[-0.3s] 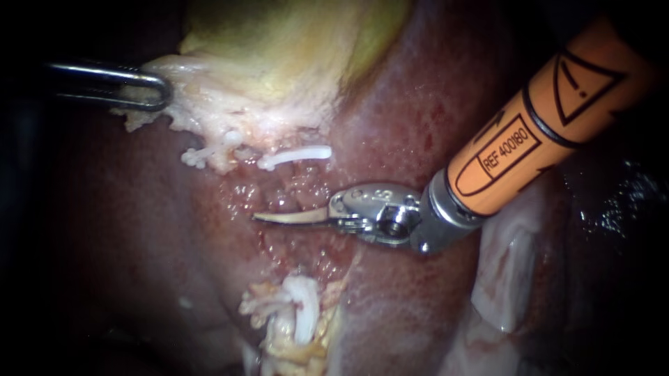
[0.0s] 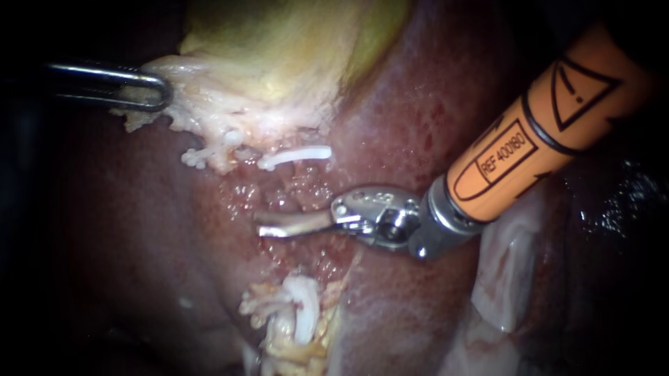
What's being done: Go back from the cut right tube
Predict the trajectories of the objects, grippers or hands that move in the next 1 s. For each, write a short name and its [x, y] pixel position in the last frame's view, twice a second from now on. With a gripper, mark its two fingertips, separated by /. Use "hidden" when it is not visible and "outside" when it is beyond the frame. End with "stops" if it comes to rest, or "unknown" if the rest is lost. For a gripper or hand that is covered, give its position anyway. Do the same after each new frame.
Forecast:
right gripper (scissors): [254, 218]/[258, 233] [263, 204]/[267, 252] [386, 197]/[383, 257]

